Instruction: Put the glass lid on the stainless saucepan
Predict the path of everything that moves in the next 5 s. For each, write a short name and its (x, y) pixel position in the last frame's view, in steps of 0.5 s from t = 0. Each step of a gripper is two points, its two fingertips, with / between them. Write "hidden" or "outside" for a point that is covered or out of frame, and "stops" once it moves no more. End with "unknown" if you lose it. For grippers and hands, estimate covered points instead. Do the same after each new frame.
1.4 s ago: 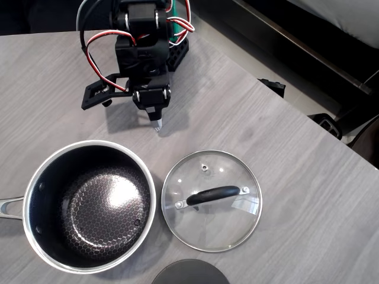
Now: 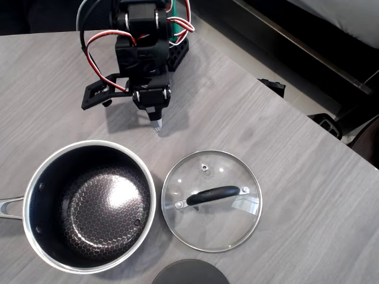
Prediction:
glass lid with black handle: (211, 201) (211, 201) (211, 201) (211, 201) (211, 201) (211, 201) (211, 201) (211, 201) (211, 201) (212, 202) (221, 213)
gripper: (158, 125)/(158, 125) (158, 125)/(158, 125) (158, 125)/(158, 125) (161, 125)/(161, 125) (162, 125)/(162, 125) (169, 133)/(169, 133) (184, 145)/(184, 145) (223, 180)/(224, 185) (215, 186)/(216, 200) (213, 193)/(213, 196) (240, 193)/(241, 196)

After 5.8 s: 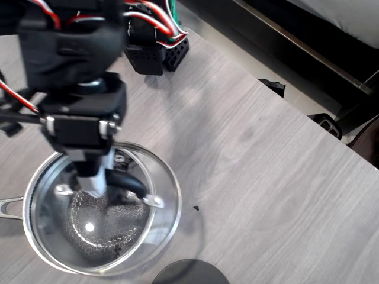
glass lid with black handle: (107, 209) (100, 205) (93, 202) (89, 204) (88, 205) (89, 206) stops
gripper: (104, 188)/(102, 191) (80, 193)/(78, 197) (74, 199)/(72, 202) (71, 206)/(69, 209) (67, 205)/(66, 208) (70, 206)/(63, 218) (57, 193)/(43, 213) (120, 138)/(115, 150) (160, 124)/(160, 124) (169, 126)/(169, 126) (167, 126)/(167, 126)

